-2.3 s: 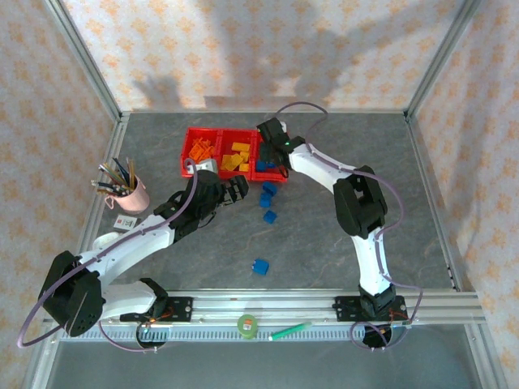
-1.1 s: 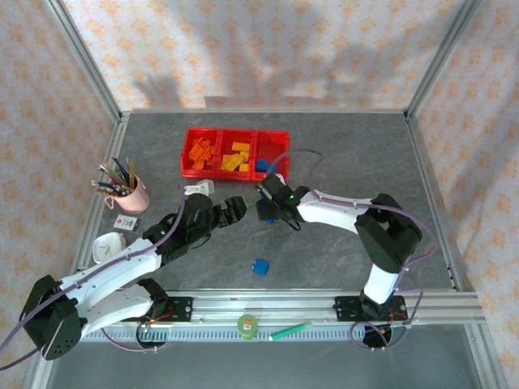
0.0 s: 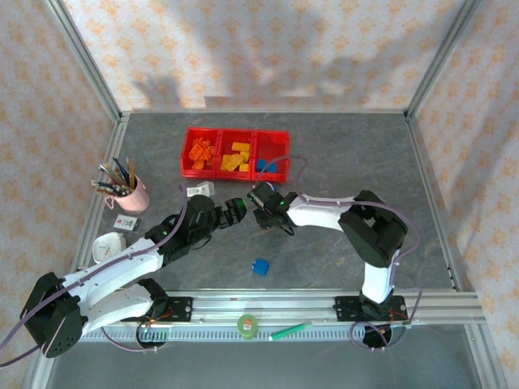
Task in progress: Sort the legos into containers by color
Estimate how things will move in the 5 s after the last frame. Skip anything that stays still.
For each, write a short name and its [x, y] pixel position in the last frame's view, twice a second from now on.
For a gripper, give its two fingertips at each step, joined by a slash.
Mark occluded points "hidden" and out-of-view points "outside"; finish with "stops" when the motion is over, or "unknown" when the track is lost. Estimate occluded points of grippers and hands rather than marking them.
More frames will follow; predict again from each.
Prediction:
robot's left gripper: [218, 211]/[242, 203] [219, 205]/[243, 198] [215, 189]/[240, 181] [213, 187]/[238, 178] [213, 185]/[238, 177] [205, 199]/[230, 191] [204, 202]/[229, 193] [205, 202]/[229, 194] [211, 190]/[236, 182] [212, 188]/[237, 179] [212, 186]/[237, 177]
robot's right gripper: [263, 217]/[271, 214] [262, 208]/[269, 205] [264, 154]/[271, 154] [263, 147]/[273, 147] [265, 157]/[281, 157] [261, 188]/[281, 189] [261, 197]/[274, 198] [262, 193]/[270, 193] [266, 148]/[275, 149] [265, 148]/[276, 149] [267, 156]/[283, 156]

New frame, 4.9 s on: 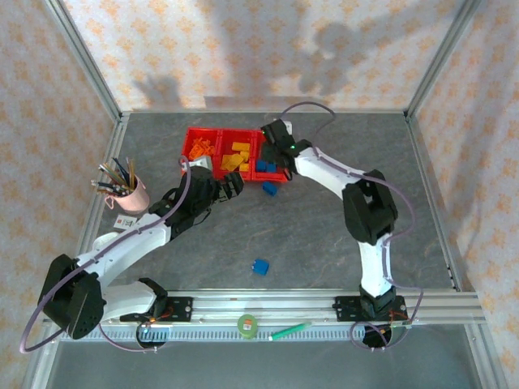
oblong blue lego brick: [269, 188] hidden hidden hidden hidden hidden hidden hidden [270, 154] stops
robot's left gripper: [212, 186]/[237, 177] [213, 200]/[237, 191] [216, 202]/[239, 192] [216, 202]/[239, 192] [216, 199]/[239, 189] [222, 185]/[246, 176] [221, 184]/[245, 175] [218, 187]/[241, 179] [206, 208]/[230, 201] [200, 220]/[225, 212] [199, 220]/[224, 213]
robot's right gripper: [267, 152]/[282, 152] [261, 186]/[280, 185] [263, 191]/[279, 188] [264, 187]/[272, 186] [263, 181]/[268, 180] [267, 148]/[272, 149] [264, 147]/[275, 147] [255, 164]/[273, 163] [254, 218]/[278, 217] [250, 252]/[277, 254] [254, 262]/[272, 264]

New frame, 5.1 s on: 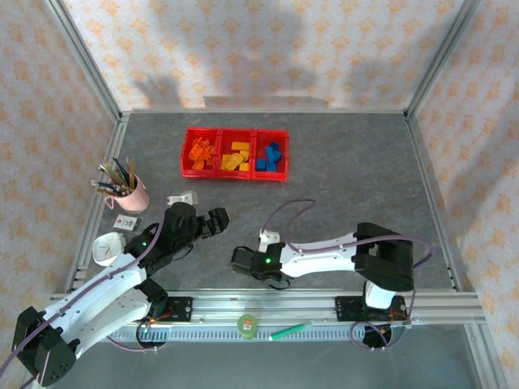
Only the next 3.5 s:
robot's left gripper: [199, 221]/[224, 214] [199, 221]/[224, 214] [198, 205]/[223, 196] [199, 189]/[224, 178] [197, 186]/[221, 174] [151, 183]/[179, 170] [142, 195]/[171, 186] [145, 183]/[174, 177]
robot's right gripper: [254, 262]/[270, 264] [257, 260]/[268, 261] [266, 183]/[277, 185] [263, 144]/[273, 145] [260, 136]/[281, 138] [337, 154]/[365, 166] [361, 176]/[387, 188] [355, 177]/[382, 186]

